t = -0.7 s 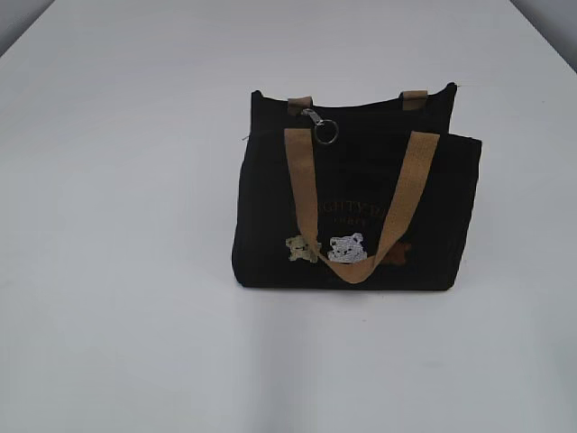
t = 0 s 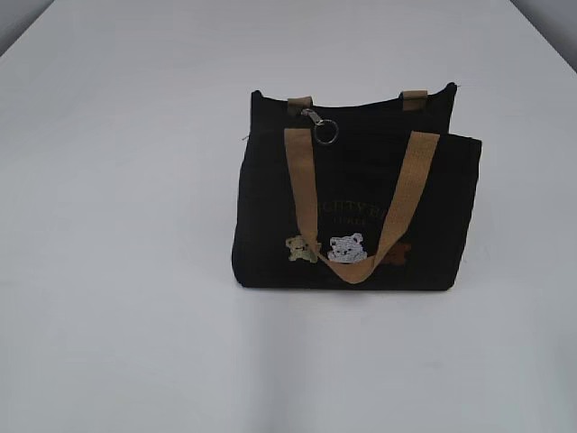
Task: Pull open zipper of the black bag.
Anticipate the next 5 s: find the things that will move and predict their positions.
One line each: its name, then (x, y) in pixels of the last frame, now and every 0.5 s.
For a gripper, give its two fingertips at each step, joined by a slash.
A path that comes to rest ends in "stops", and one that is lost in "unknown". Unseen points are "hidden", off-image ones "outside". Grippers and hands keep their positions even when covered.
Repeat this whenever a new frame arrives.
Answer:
robot's left gripper: outside outside (157, 144)/(175, 165) (255, 161)/(270, 181) (294, 173)/(297, 176) (294, 175)/(297, 179) (294, 175)/(297, 179) (294, 175)/(296, 179) (294, 178)/(297, 182) (226, 225)/(245, 234) (49, 160)/(79, 164)
robot's right gripper: outside outside outside outside (532, 195)/(557, 165) (346, 144)/(355, 116) (324, 147)/(329, 127) (343, 108)/(343, 108) (471, 140)/(478, 139) (477, 161)/(515, 160) outside

